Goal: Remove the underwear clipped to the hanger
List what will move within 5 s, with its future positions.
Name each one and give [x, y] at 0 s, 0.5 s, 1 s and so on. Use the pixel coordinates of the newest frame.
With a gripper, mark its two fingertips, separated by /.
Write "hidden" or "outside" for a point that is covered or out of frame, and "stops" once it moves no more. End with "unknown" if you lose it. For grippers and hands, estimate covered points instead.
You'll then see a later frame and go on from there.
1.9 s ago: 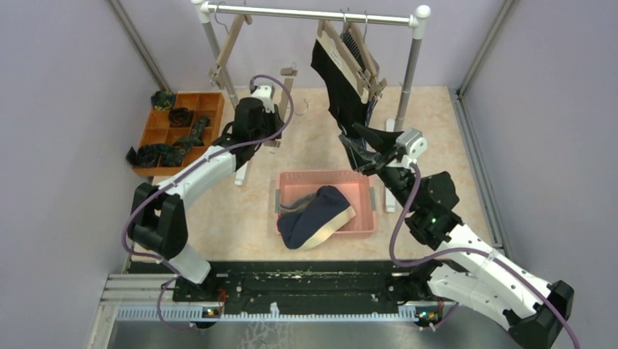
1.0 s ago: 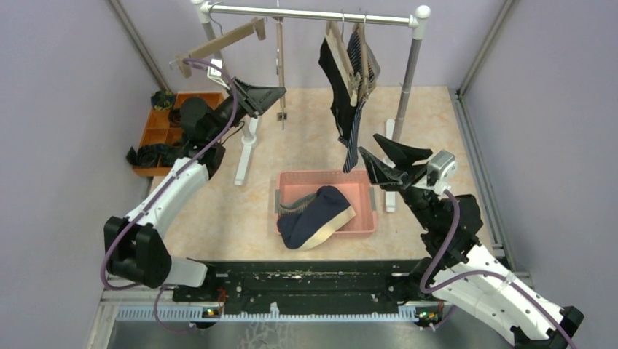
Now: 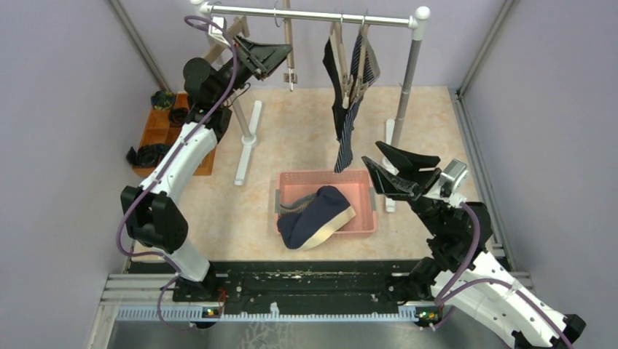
white and grey clothes rack: [311, 103] [311, 103] [311, 103] [311, 103] [311, 103] [311, 103] [306, 106] [294, 112] stops
wooden clip hanger: [224, 40] [226, 38] [227, 36] [228, 35] [229, 34] [231, 37] [225, 52] [216, 69] [211, 70] [212, 77] [214, 77]
wooden clip hanger: [288, 40] [280, 38] [274, 38] [274, 35] [270, 34] [276, 39] [272, 46] [260, 56] [260, 51] [271, 68] [270, 65]
wooden clip hanger: [341, 61] [341, 60] [342, 60] [342, 60] [343, 61] [343, 61] [340, 63] [332, 74] [332, 62] [331, 70] [333, 70]
wooden clip hanger: [362, 57] [362, 56] [363, 55] [363, 55] [363, 56] [363, 57] [361, 59] [352, 69] [352, 60] [352, 66] [353, 65]
black underwear: [336, 85] [336, 84] [337, 84] [336, 84] [337, 84] [337, 88] [336, 91] [328, 103] [329, 85] [327, 96] [329, 97]
navy striped underwear: [356, 93] [356, 92] [356, 92] [355, 92] [357, 92] [356, 93] [357, 96] [350, 108] [350, 94] [348, 104] [350, 103]
robot's left gripper: [289, 48]/[289, 46] [282, 53]/[283, 50] [279, 54]/[279, 51] [277, 46]/[277, 42] [276, 39]/[276, 32] [278, 55]/[279, 39] [271, 77]/[276, 67] [267, 97]/[279, 93] [285, 74]/[304, 80] [279, 121]/[300, 131] [317, 171]/[317, 171]
robot's right gripper: [363, 154]/[376, 141] [365, 158]/[377, 144] [365, 160]/[377, 145] [365, 162]/[377, 148] [365, 165]/[376, 150] [368, 167]/[377, 153] [361, 168]/[370, 154] [356, 167]/[365, 153] [352, 165]/[362, 152] [346, 162]/[355, 149] [347, 160]/[356, 148]

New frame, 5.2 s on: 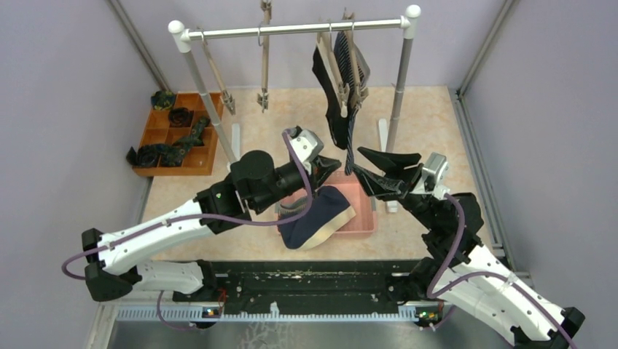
wooden clip hanger: [265, 56] [266, 59] [267, 64] [263, 65] [264, 59] [264, 63] [263, 65] [263, 69] [258, 72] [251, 72] [257, 69]
wooden clip hanger: [334, 67] [334, 67] [333, 68] [335, 70] [336, 69] [338, 65] [344, 59] [329, 54] [316, 50] stops
black underwear: [331, 94] [332, 96] [333, 97] [334, 100] [338, 99] [341, 98] [335, 88] [324, 81] [316, 77] [316, 76] [319, 69]
navy striped underwear: [351, 97] [352, 99] [352, 102] [350, 105] [351, 105] [356, 113] [362, 112] [356, 107] [344, 104] [336, 105] [336, 106]
robot's left gripper: [340, 161]/[340, 161] [346, 71]/[361, 80] [323, 42]/[344, 47] [312, 40]/[329, 42] [327, 49]/[342, 51] [338, 62]/[354, 64] [331, 69]/[347, 70] [312, 75]/[324, 75] [293, 68]/[304, 67] [303, 45]/[314, 45] [309, 57]/[319, 57]
robot's right gripper: [348, 160]/[358, 147] [348, 159]/[357, 147] [351, 157]/[361, 146] [351, 157]/[360, 145] [354, 161]/[363, 149] [359, 162]/[369, 151] [362, 160]/[372, 149] stops

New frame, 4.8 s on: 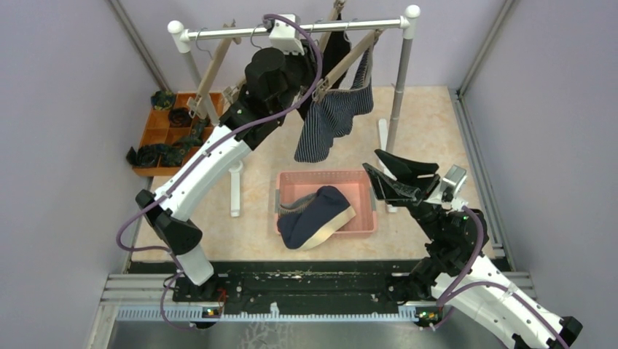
wooden clip hanger: [318, 48] [313, 45] [304, 42] [296, 51] [304, 76] [293, 127] [281, 163] [280, 185] [284, 190] [287, 184] [290, 184]
black underwear: [321, 73] [316, 60] [322, 52] [313, 62] [310, 95] [297, 144] [290, 185] [289, 205] [292, 210] [292, 202] [296, 205]
robot's left gripper: [308, 52]/[319, 53] [314, 57]/[315, 57] [307, 49]/[308, 49] [299, 61]/[300, 61] [306, 89]/[307, 89] [290, 135]/[291, 136] [276, 174]/[277, 175] [275, 196]/[276, 197] [271, 202]/[272, 204] [275, 196]/[275, 197] [275, 196]/[275, 198]
robot's right gripper: [365, 161]/[375, 149] [367, 160]/[379, 148] [361, 159]/[373, 147] [357, 159]/[369, 147] [355, 159]/[367, 148] [346, 154]/[360, 140] [317, 167]/[333, 141] [328, 162]/[343, 124] [333, 170]/[329, 135] [340, 181]/[330, 144] [336, 174]/[327, 146]

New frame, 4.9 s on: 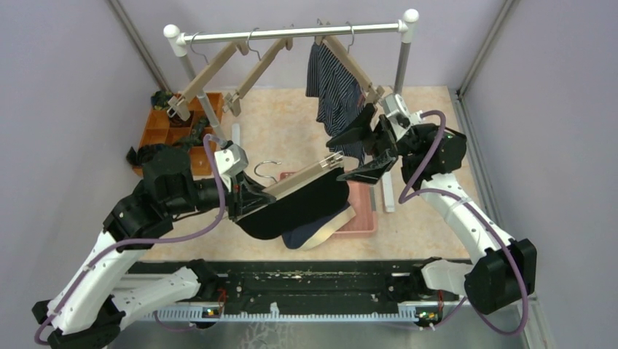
wooden clip hanger: [290, 184] [293, 181] [294, 181] [294, 179] [291, 174] [294, 159] [319, 145] [322, 145] [324, 145] stops
black underwear: [295, 205] [297, 205] [289, 216] [282, 225] [277, 227] [267, 231] [295, 222] [310, 219] [313, 217] [314, 216] [317, 212]
robot's left gripper: [275, 196]/[275, 198] [279, 195]/[280, 196] [282, 195]/[282, 196] [280, 195]/[280, 196] [279, 188]/[279, 189] [285, 176]/[285, 178] [311, 161]/[311, 162] [314, 161]/[314, 162] [317, 164]/[317, 166] [320, 163]/[320, 164] [312, 152]/[316, 178]
robot's right gripper: [336, 176]/[327, 144] [334, 170]/[328, 148] [331, 167]/[326, 151] [326, 159]/[325, 155] [330, 166]/[333, 129] [333, 156]/[337, 124] [325, 159]/[324, 137] [327, 154]/[327, 131] [327, 144]/[327, 128] [325, 138]/[324, 135] [324, 137]/[324, 133]

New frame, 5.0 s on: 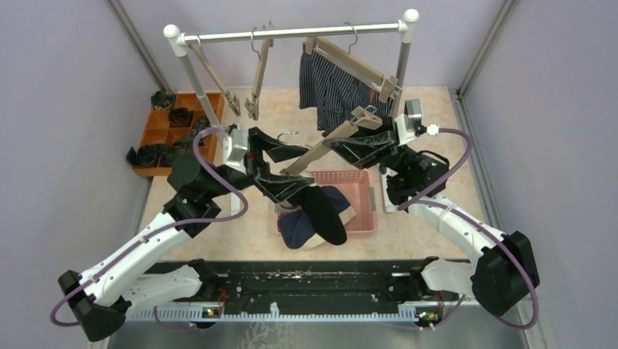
wooden clip hanger: [327, 147] [336, 146] [337, 141] [337, 132] [343, 128] [346, 128] [347, 128] stops
black underwear: [318, 211] [318, 208] [321, 206] [315, 203] [318, 199] [321, 197] [323, 199] [325, 200] [327, 199] [323, 208] [323, 208]
robot's left gripper: [309, 151]/[314, 178] [297, 151]/[308, 176] [298, 155]/[306, 171] [296, 154]/[302, 164] [296, 153]/[302, 163] [301, 154]/[305, 163] [306, 156]/[310, 165] [306, 156]/[312, 173] [309, 151]/[314, 166] [308, 156]/[310, 162] [303, 144]/[314, 169]
robot's right gripper: [324, 137]/[324, 133] [333, 139]/[333, 135] [334, 135]/[334, 132] [334, 124]/[334, 121] [345, 118]/[345, 115] [350, 116]/[350, 114] [351, 115]/[352, 112] stops

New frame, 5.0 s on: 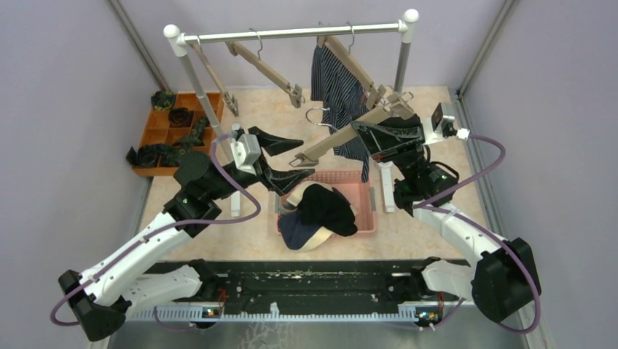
wooden clip hanger: [351, 129] [349, 130] [344, 131] [343, 131] [342, 132] [328, 132] [263, 120] [235, 121] [208, 122] [187, 123] [206, 117]
robot's left gripper: [304, 143]/[314, 168] [310, 134]/[318, 155] [317, 145]/[319, 150] [316, 152]/[316, 152] [320, 150]/[322, 157] [317, 158]/[317, 159] [246, 146]/[246, 147] [213, 143]/[213, 143] [191, 148]/[191, 148] [203, 146]/[203, 146] [218, 138]/[219, 138]
robot's right gripper: [355, 117]/[355, 114] [351, 121]/[351, 119] [342, 122]/[342, 119] [340, 123]/[340, 121] [339, 124]/[339, 122] [336, 128]/[336, 125] [346, 135]/[349, 120] [349, 134]/[355, 121] [349, 133]/[356, 121] [353, 136]/[359, 123] [356, 138]/[363, 125]

